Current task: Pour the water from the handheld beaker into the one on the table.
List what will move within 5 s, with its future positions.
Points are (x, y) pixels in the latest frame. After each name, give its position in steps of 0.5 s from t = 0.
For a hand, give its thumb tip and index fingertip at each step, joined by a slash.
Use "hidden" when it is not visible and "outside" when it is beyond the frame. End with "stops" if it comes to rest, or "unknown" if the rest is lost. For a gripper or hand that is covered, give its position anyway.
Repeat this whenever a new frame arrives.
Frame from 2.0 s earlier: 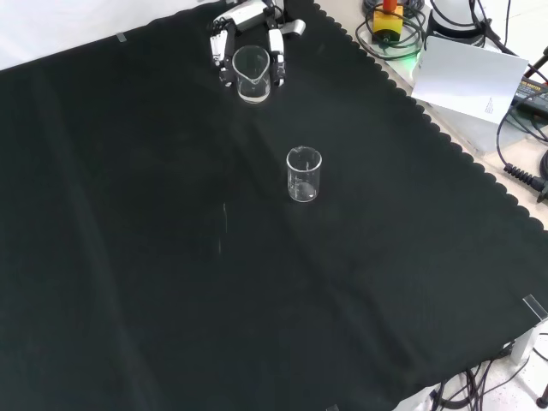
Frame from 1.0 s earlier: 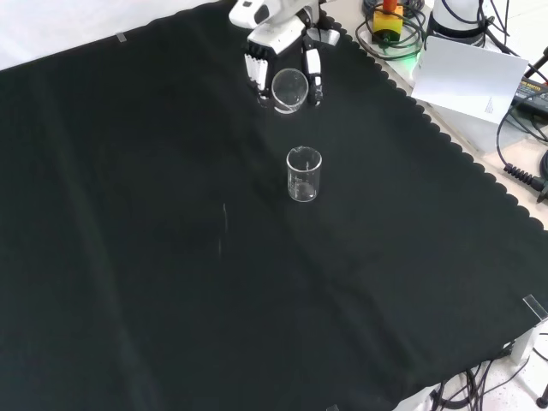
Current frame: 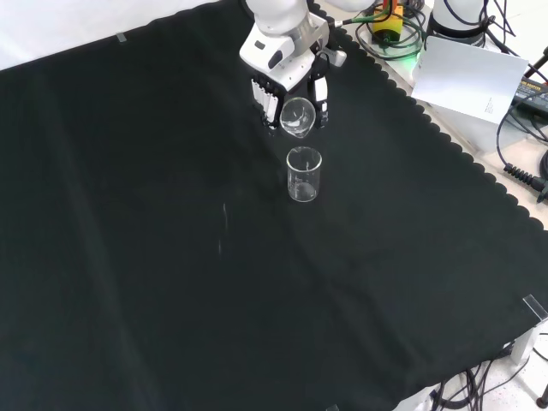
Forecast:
clear glass beaker: (297, 116) (301, 118) (303, 122) (302, 125) (302, 125) (304, 125) (307, 125) (309, 126) (310, 128) stops
white and black robot hand: (322, 125)/(272, 130) (326, 127)/(276, 133) (328, 129)/(279, 139) (327, 132)/(277, 143) (327, 131)/(278, 143) (329, 130)/(280, 143) (332, 129)/(283, 143) (334, 129)/(285, 143) (335, 131)/(286, 147) stops

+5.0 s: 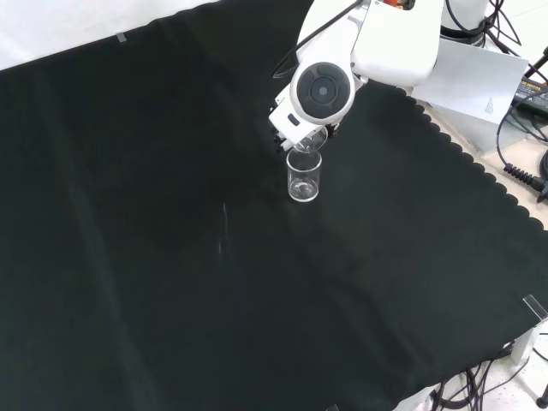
white and black robot hand: (333, 133)/(285, 150) (332, 131)/(285, 149) (331, 130)/(284, 148) (331, 130)/(285, 149) (333, 132)/(288, 151) (335, 132)/(289, 151) (336, 130)/(289, 150) (337, 130)/(289, 150) (337, 131)/(289, 148) (333, 126)/(284, 142) (330, 122)/(282, 138)

